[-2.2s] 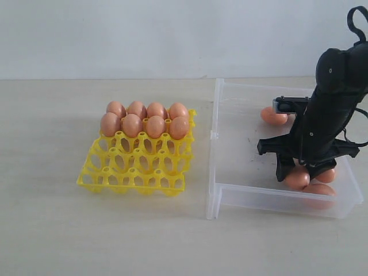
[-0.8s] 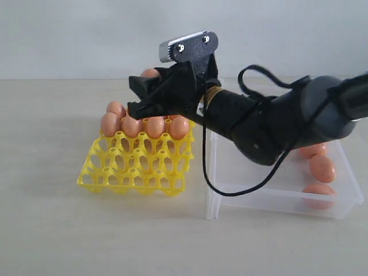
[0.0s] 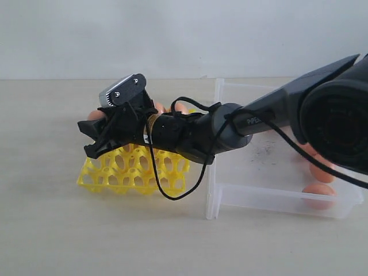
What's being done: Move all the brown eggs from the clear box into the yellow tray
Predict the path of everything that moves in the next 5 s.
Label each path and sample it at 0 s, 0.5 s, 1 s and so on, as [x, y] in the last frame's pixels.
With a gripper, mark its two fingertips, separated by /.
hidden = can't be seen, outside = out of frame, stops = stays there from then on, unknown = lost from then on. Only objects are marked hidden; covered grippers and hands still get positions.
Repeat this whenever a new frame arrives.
brown egg: [97, 120] [101, 126] [103, 131] [104, 136] stops
brown egg: [312, 148] [312, 148] [312, 148] [312, 148] [312, 148] [312, 148] [312, 148] [311, 148] [311, 149] [307, 146] [295, 124]
robot's right gripper: [83, 125]/[100, 113] [89, 131]/[105, 120] [91, 133]/[107, 122] [91, 132]/[111, 120] [103, 81]/[116, 77] [263, 101]/[263, 101] [319, 141]/[334, 127] [310, 155]/[321, 137] [302, 161]/[312, 143] [295, 155]/[306, 141] [271, 109]/[289, 101]

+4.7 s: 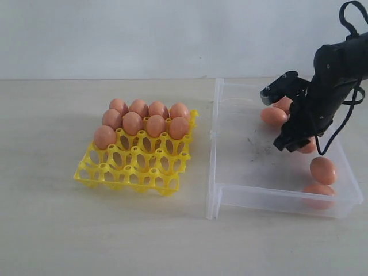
brown egg: [305, 144] hidden [155, 62] [138, 90] [126, 116] [123, 125] [121, 129] [124, 132] [127, 138] stops
robot's right gripper: [289, 147]/[303, 135] [259, 96]/[278, 89] [180, 72]/[201, 63] [115, 102]/[131, 91] [114, 121]/[129, 111] [109, 130]/[124, 119] [109, 133]/[124, 123] [108, 132]/[125, 122] [100, 104]/[118, 97] [127, 82]/[127, 82] [223, 56]/[223, 56]

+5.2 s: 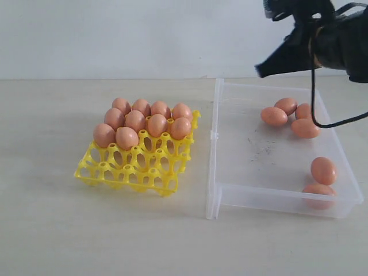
brown egg: [323, 171] [323, 171] [323, 171] [323, 171] [320, 173] hidden [194, 72] [175, 99] [154, 121] [148, 126] [151, 126]
robot's right gripper: [289, 47]/[289, 47] [314, 103]/[314, 103] [322, 157]/[326, 155] [307, 169]/[334, 157] [303, 179]/[330, 167] [281, 154]/[303, 147] [210, 73]/[229, 71] [161, 107]/[175, 97] [135, 133]/[148, 120] [138, 135]/[150, 121] [141, 129]/[155, 117]

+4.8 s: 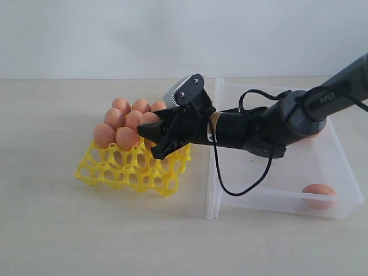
brown egg: [150, 124] [151, 130] [152, 131] [152, 137] stops
brown egg: [319, 196] [319, 196] [319, 196] [319, 196] [319, 196] [319, 197] [320, 199] [321, 201] [325, 195] [331, 187] [260, 132]
clear plastic box: [281, 150] [281, 150] [281, 150] [281, 150] [281, 150] [281, 150] [281, 152] [282, 153] [283, 155] stops
robot's right gripper: [140, 129]/[153, 117] [142, 134]/[155, 123] [142, 135]/[156, 124] [160, 84]/[167, 80] [221, 55]/[221, 55] [333, 119]/[333, 119] [299, 160]/[299, 160] [305, 197]/[314, 174] [320, 218]/[327, 195] [320, 198]/[333, 181] [250, 116]/[270, 107]

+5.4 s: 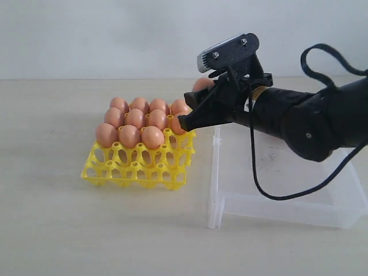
brown egg: [204, 89] [174, 122] [169, 118] [178, 121] [180, 122] [180, 127] [179, 137] stops
robot's right gripper: [188, 98]/[208, 88] [160, 131]/[176, 118] [156, 126]/[172, 114] [164, 126]/[180, 117] [167, 131]/[183, 121] [168, 133]/[185, 123] [167, 129]/[184, 119] [169, 106]/[187, 97] [270, 66]/[270, 66] [296, 109]/[296, 109] [270, 118]/[293, 106]

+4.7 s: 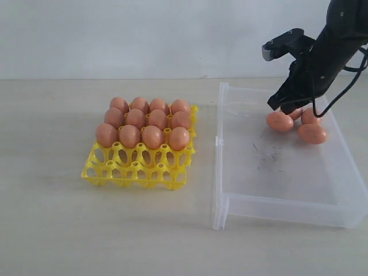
brown egg: [279, 121] [280, 122] [275, 132] [277, 136] [279, 140] [270, 119] [219, 85] [153, 64] [95, 88] [96, 123] [106, 130]
robot's right gripper: [283, 110]/[293, 105] [269, 119]/[291, 106] [252, 135]/[270, 119] [261, 142]/[279, 126] [269, 148]/[283, 138] [257, 122]/[275, 115] [227, 83]/[246, 75] [134, 73]/[156, 60] [72, 110]/[92, 93] [79, 143]/[96, 126] [95, 143]/[110, 127]

